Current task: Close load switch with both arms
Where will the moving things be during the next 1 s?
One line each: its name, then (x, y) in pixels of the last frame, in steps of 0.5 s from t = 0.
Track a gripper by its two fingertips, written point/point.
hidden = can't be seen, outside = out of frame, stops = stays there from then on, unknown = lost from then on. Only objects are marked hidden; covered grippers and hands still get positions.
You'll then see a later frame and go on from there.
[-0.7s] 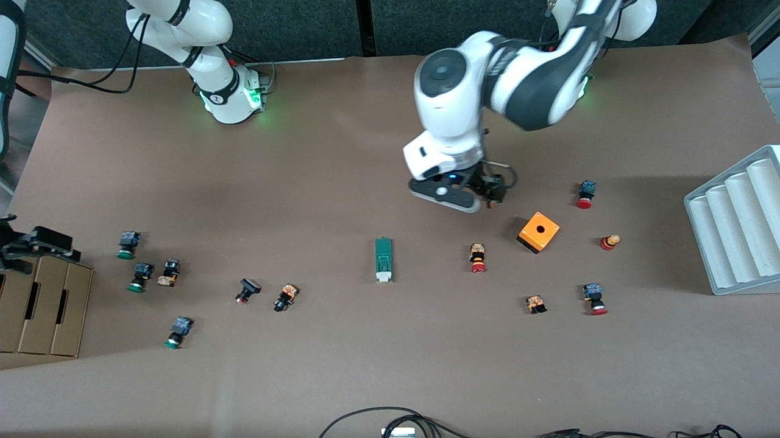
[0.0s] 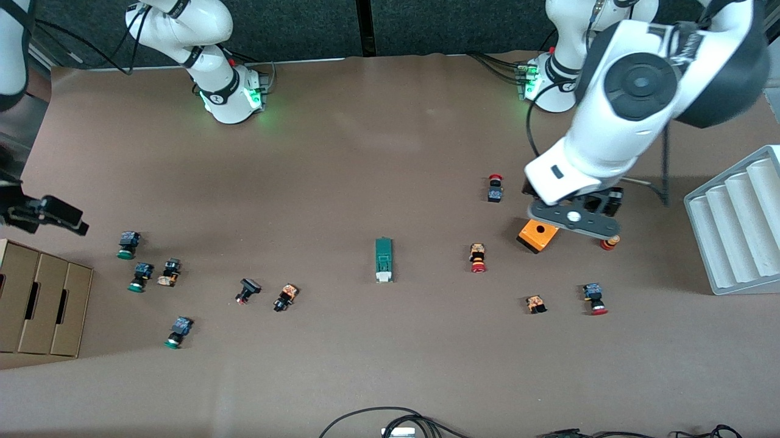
robot's left gripper: (538, 203)/(587, 216) (602, 218)/(656, 224) (632, 203)/(682, 205)
robot's right gripper: (39, 229)/(85, 232) (51, 215)/(95, 218) (69, 213)/(113, 215)

